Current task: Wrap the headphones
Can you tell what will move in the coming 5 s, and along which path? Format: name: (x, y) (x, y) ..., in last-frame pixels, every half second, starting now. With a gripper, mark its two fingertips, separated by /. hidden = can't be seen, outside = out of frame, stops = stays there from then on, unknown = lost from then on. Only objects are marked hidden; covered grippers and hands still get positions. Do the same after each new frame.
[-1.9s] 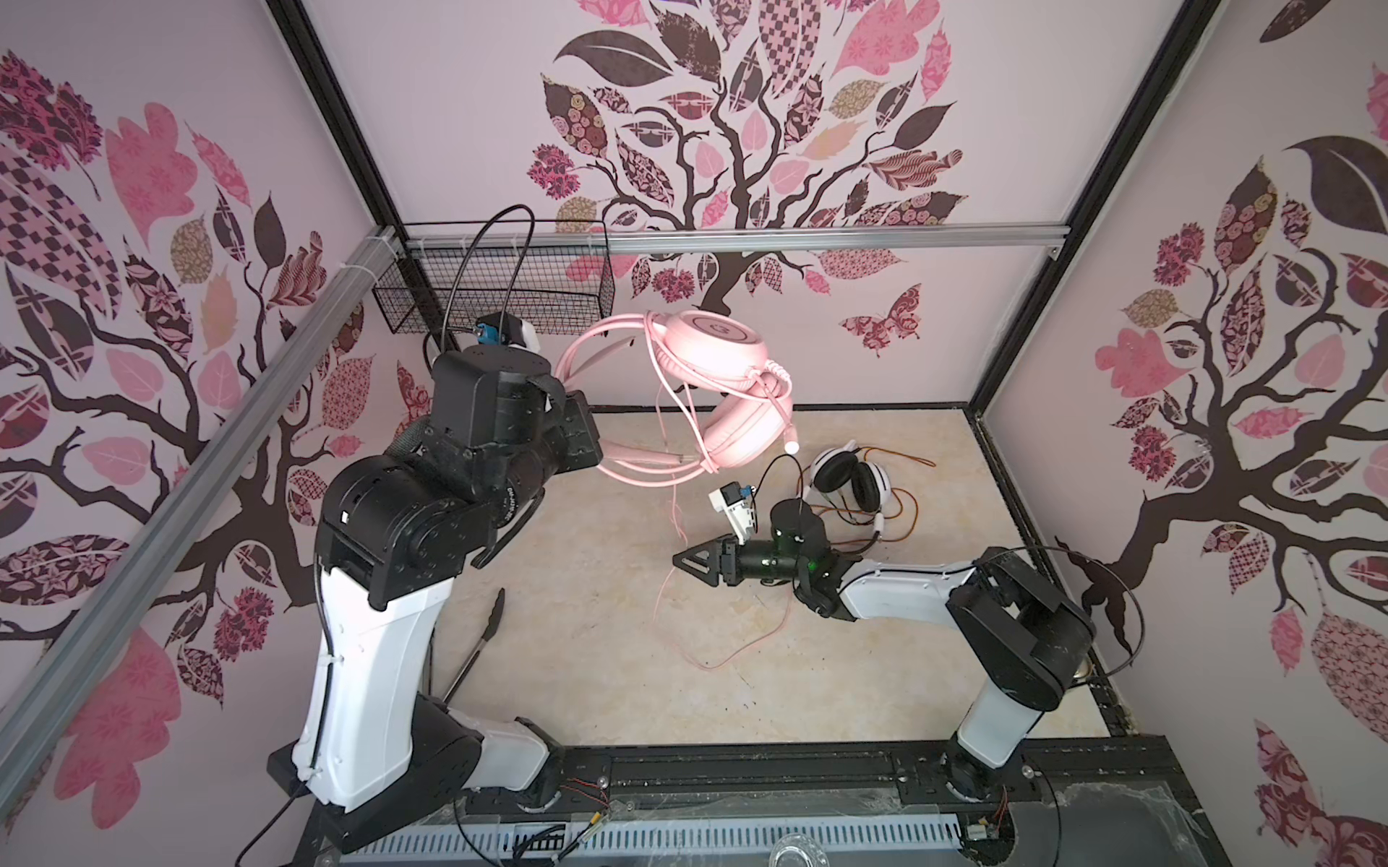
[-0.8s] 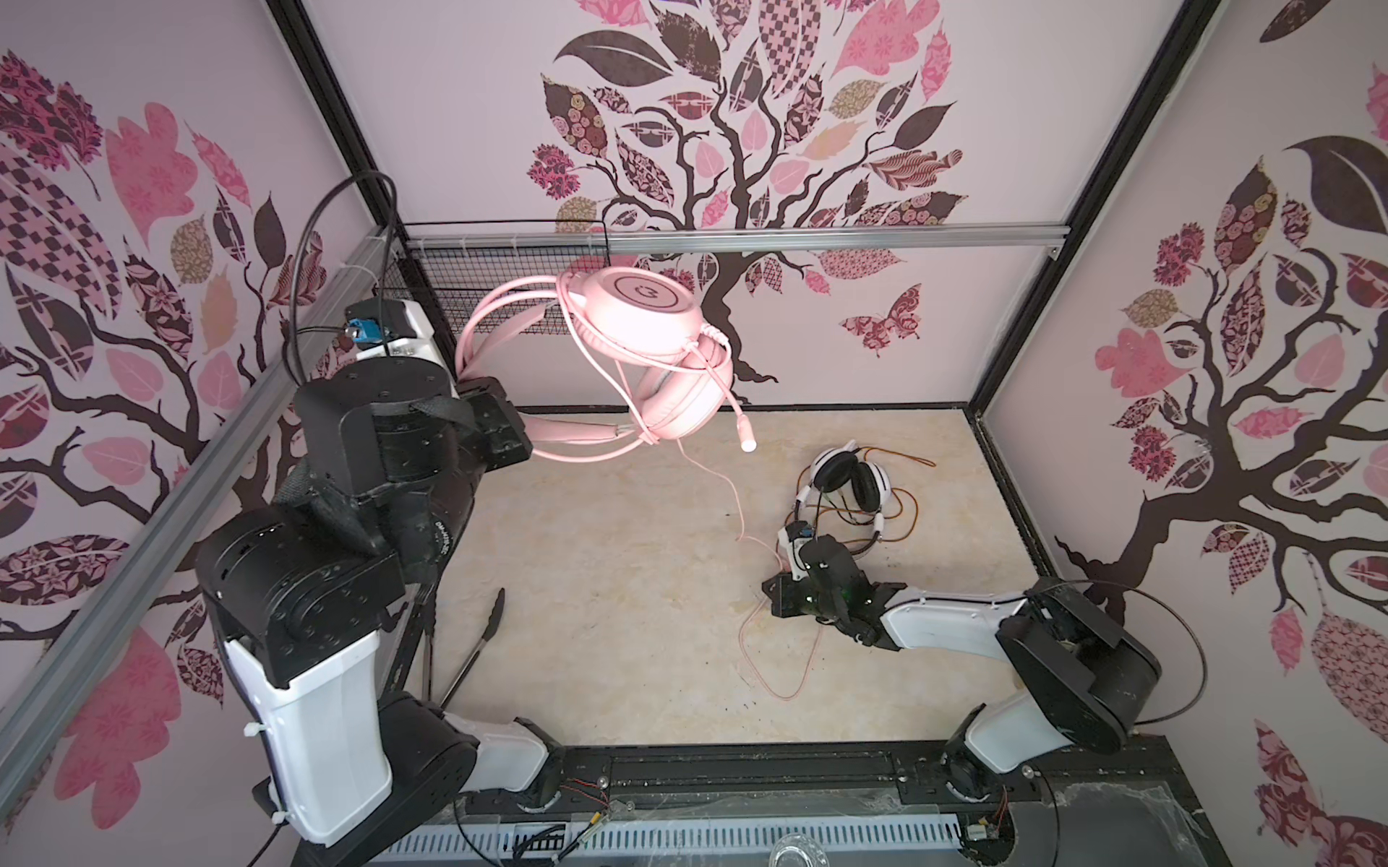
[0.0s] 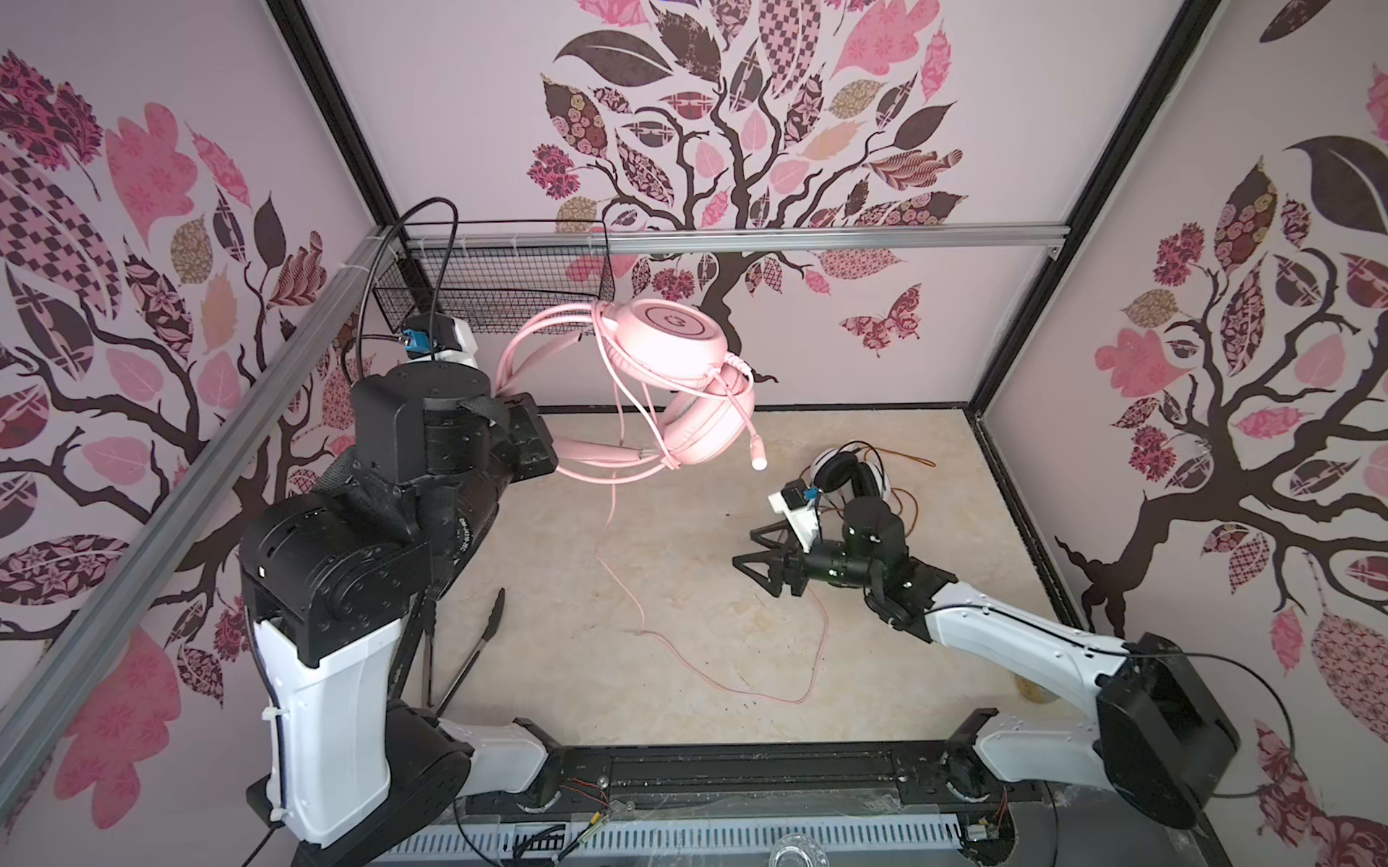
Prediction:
pink headphones: (642, 386) (644, 386) (644, 386) (648, 383) (657, 372) (652, 363) (619, 394) (643, 477) (686, 539) (714, 573) (719, 531)
robot's left gripper: (523, 404)/(525, 403) (525, 404)/(527, 403) (525, 403)/(527, 403) (532, 403)/(534, 402) (533, 384)/(536, 383) (543, 384)/(546, 383) (497, 398)/(499, 397) (551, 444)/(552, 444) (616, 500)/(618, 501) (624, 531)/(627, 532) (630, 507)/(633, 508)
robot's right gripper: (734, 561)/(751, 536) (682, 576)/(692, 559) (659, 581)/(666, 570) (664, 613)/(664, 612) (697, 653)/(697, 652) (736, 675)/(737, 673) (768, 624)/(769, 622) (809, 537)/(811, 535) (797, 488)/(799, 486) (778, 467)/(779, 466) (748, 525)/(758, 516)

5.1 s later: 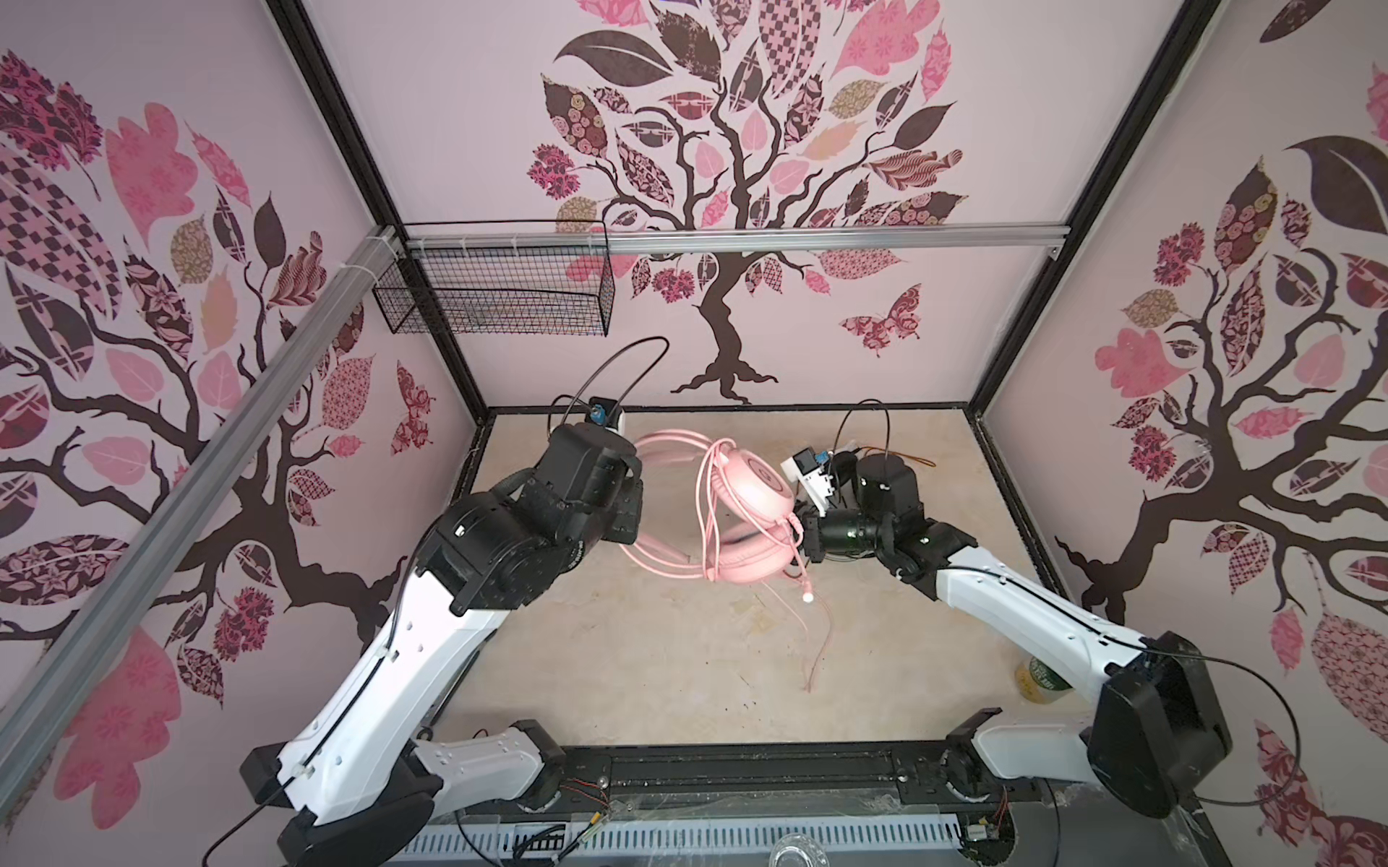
pink headphones: (716, 509) (724, 487) (729, 475) (692, 444) (647, 415) (633, 429) (659, 480) (692, 535) (720, 585) (719, 592) (711, 582)
robot's left gripper: (619, 486)/(621, 486) (620, 462)/(622, 463) (628, 453)/(630, 453) (631, 450)/(633, 450) (552, 445)/(554, 444) (523, 459)/(525, 458) (571, 470)/(573, 470) (616, 517)/(618, 517) (639, 539)/(640, 539) (629, 559)/(631, 560) (615, 568)/(617, 568)
robot's right gripper: (748, 537)/(759, 526) (786, 587)/(801, 569) (797, 634)/(815, 620) (790, 663)/(799, 655) (765, 653)/(766, 652) (775, 623)/(776, 622) (802, 518)/(804, 516) (785, 475)/(786, 473) (744, 466)/(745, 464) (774, 523)/(804, 510) (803, 605)/(830, 596)

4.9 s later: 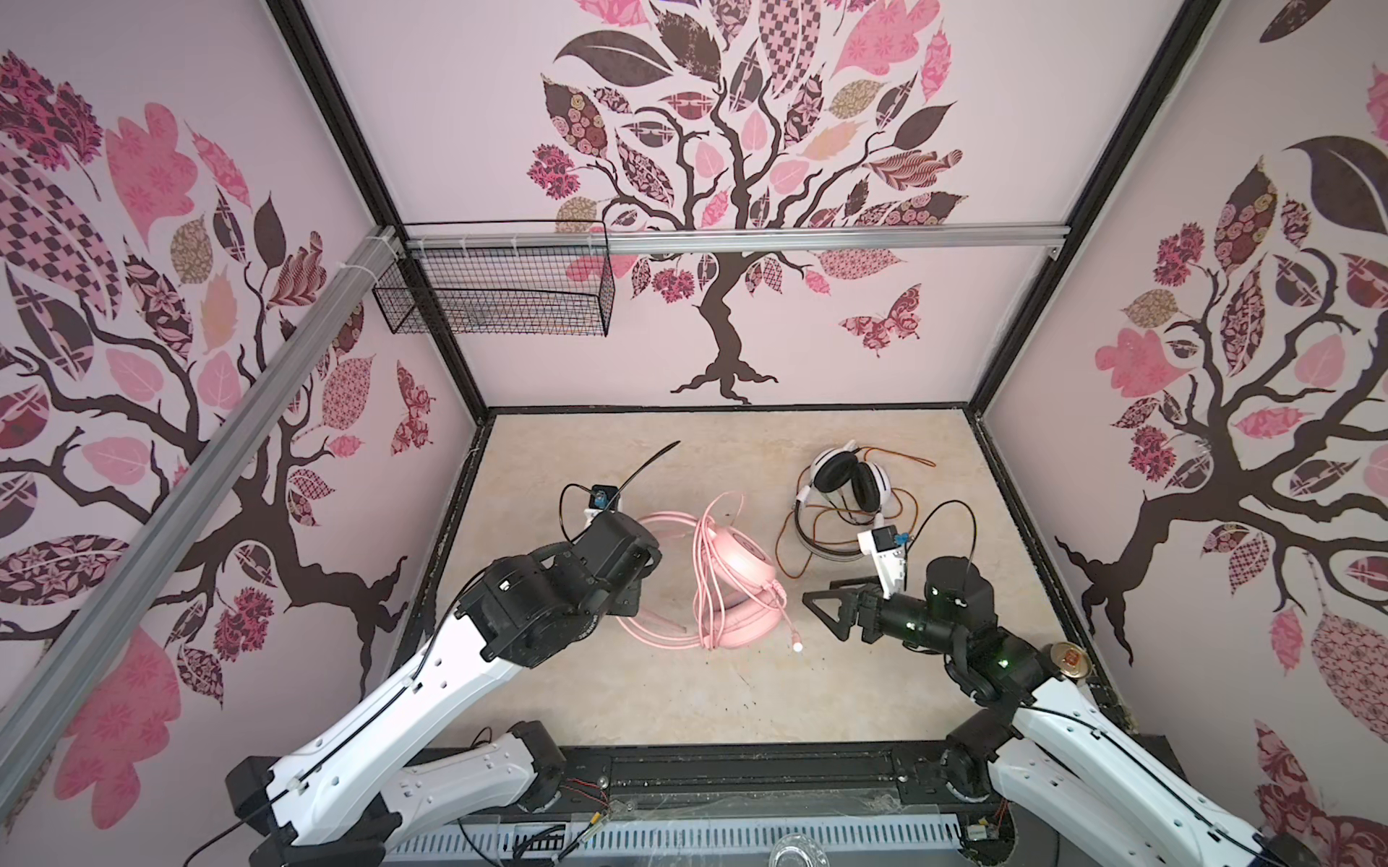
pink headphones: (709, 583) (725, 576) (748, 507) (734, 501) (722, 516) (722, 496) (730, 493) (738, 496) (738, 496) (732, 495) (715, 465)
robot's left gripper: (615, 567)/(617, 567) (628, 577)/(630, 577) (648, 497)/(651, 496) (634, 492)/(636, 492) (624, 504)/(626, 504) (627, 494)/(629, 494) (634, 488)/(636, 488) (639, 487)/(641, 487) (638, 487)/(640, 487) (634, 487)/(636, 487) (634, 472)/(636, 472)
robot's right gripper: (803, 598)/(829, 586) (809, 612)/(834, 606) (802, 623)/(825, 624) (823, 564)/(845, 557) (773, 589)/(795, 588) (727, 583)/(746, 575) (720, 557)/(740, 554) (726, 557)/(743, 557) (722, 558)/(736, 557) (728, 558)/(731, 557) (734, 600)/(737, 598)

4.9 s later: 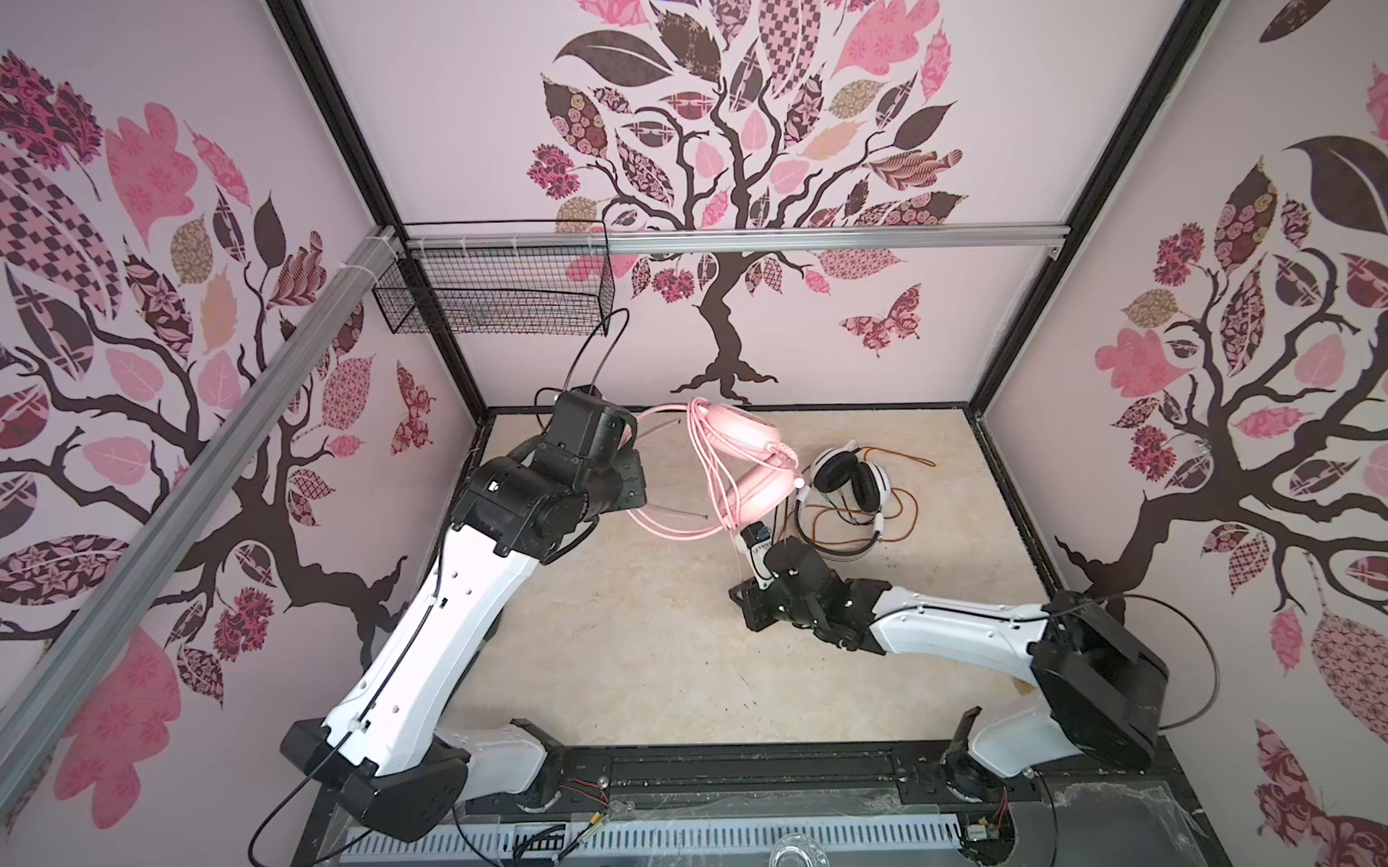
pink headphones: (716, 468) (714, 451) (721, 465) (741, 473) (748, 478) (733, 477) (709, 481) (683, 519) (679, 562) (708, 613) (736, 664)
robot's left gripper: (625, 476)/(627, 475) (626, 466)/(628, 465) (634, 487)/(636, 486) (656, 494)/(657, 493) (674, 495)/(676, 494) (649, 488)/(651, 488) (619, 484)/(621, 483) (581, 480)/(583, 480) (584, 549)/(587, 549) (619, 601)/(620, 601) (657, 619)/(658, 620)
robot's right gripper: (732, 592)/(735, 591) (755, 623)/(757, 620) (764, 629)/(767, 625) (766, 628)/(770, 624) (734, 632)/(737, 627) (751, 659)/(754, 654) (781, 650)/(784, 645) (730, 592)/(732, 587) (722, 565)/(723, 559) (743, 587)/(742, 581) (749, 592)/(747, 585)

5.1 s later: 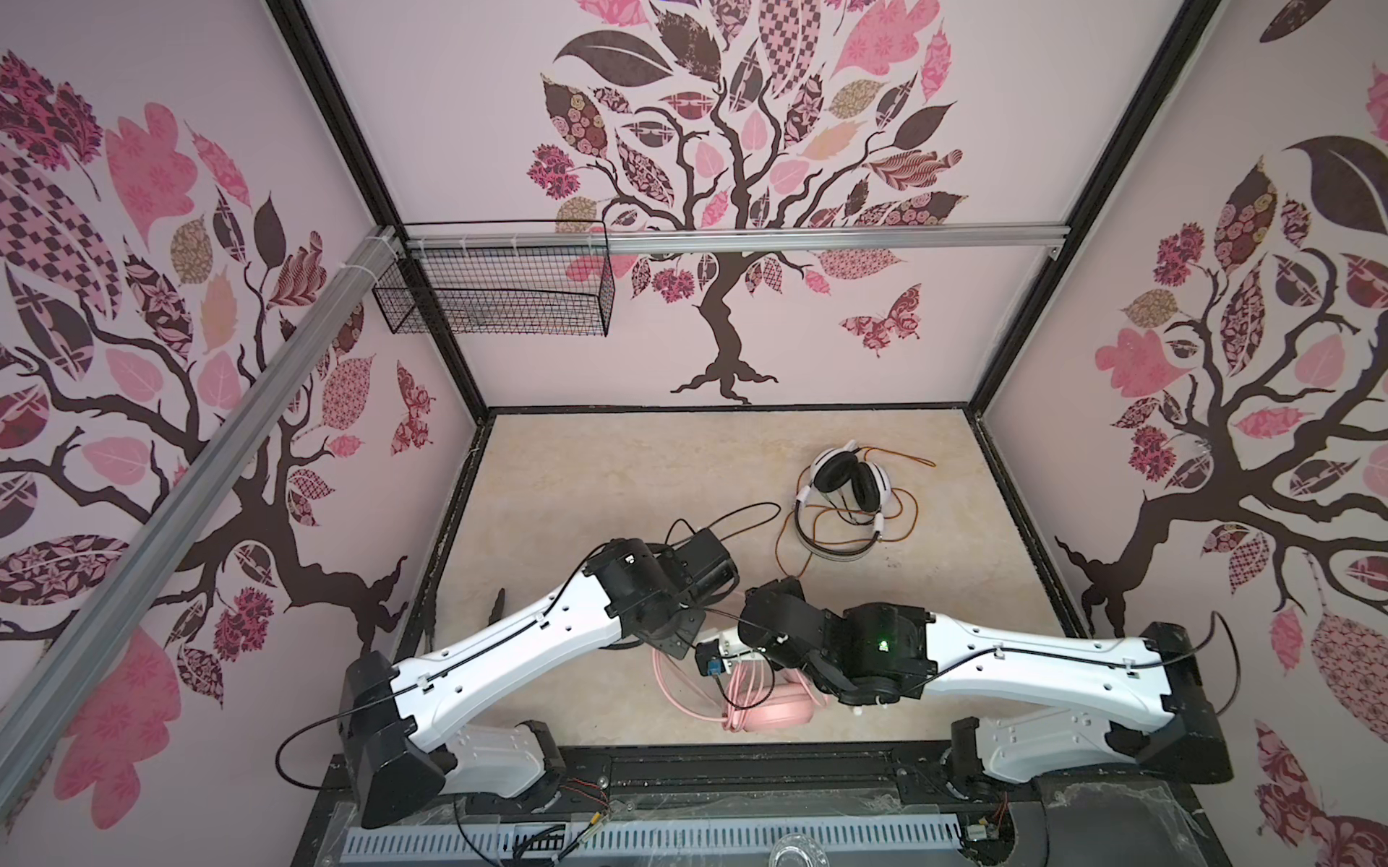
pink headphones: (742, 674) (744, 709) (745, 697) (742, 636) (704, 517) (640, 474) (628, 476) stops
robot's left gripper: (667, 628)/(669, 629) (668, 645)/(670, 646) (668, 650)/(669, 652) (662, 622)/(664, 623) (644, 532)/(646, 531) (579, 505)/(580, 504) (576, 511)/(578, 510) (575, 515)/(576, 514) (575, 521)/(577, 520) stops
robot's right gripper: (753, 597)/(751, 589) (777, 606)/(774, 594) (794, 605)/(793, 596) (859, 580)/(870, 562) (826, 640)/(840, 622) (813, 677)/(832, 663) stops

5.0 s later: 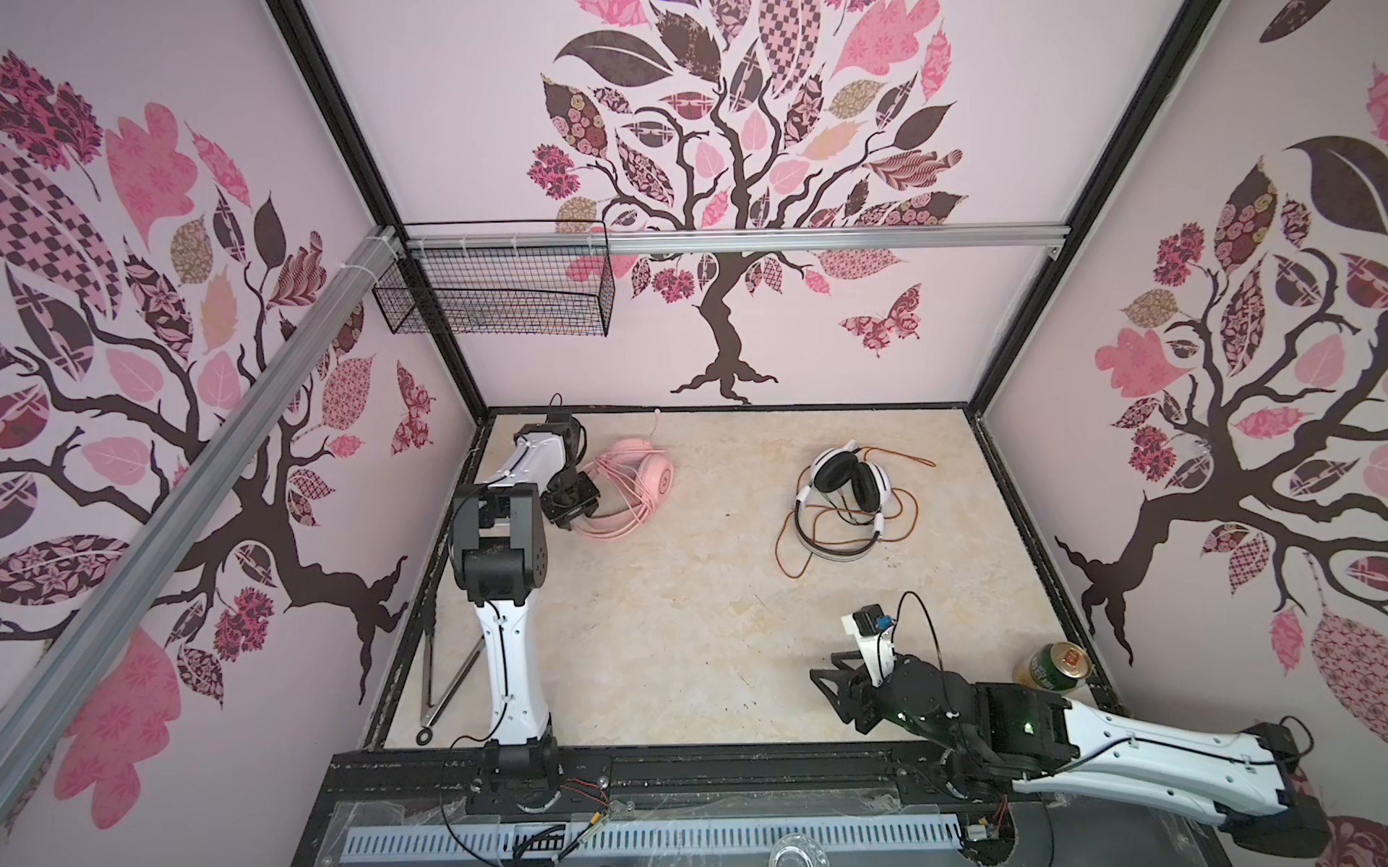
black and white headphones: (844, 496) (844, 496) (844, 496) (844, 496) (844, 496) (843, 496) (839, 497) (835, 504) (814, 519) (793, 534) (790, 542)
robot's left gripper: (568, 526)/(585, 516) (560, 518)/(584, 504) (549, 494)/(592, 463) (601, 484)/(653, 472) (612, 481)/(668, 472) (625, 484)/(682, 479) (625, 484)/(682, 479) (642, 492)/(698, 491) (687, 569)/(736, 558) (707, 619)/(753, 591) (717, 629)/(758, 599)
robot's right gripper: (810, 675)/(831, 659) (808, 672)/(828, 658) (805, 620)/(826, 614) (851, 533)/(889, 550) (852, 477)/(898, 488) (844, 475)/(890, 479) (861, 481)/(884, 483) (869, 478)/(891, 484) (823, 538)/(845, 544) (833, 541)/(851, 554) (833, 552)/(850, 567)

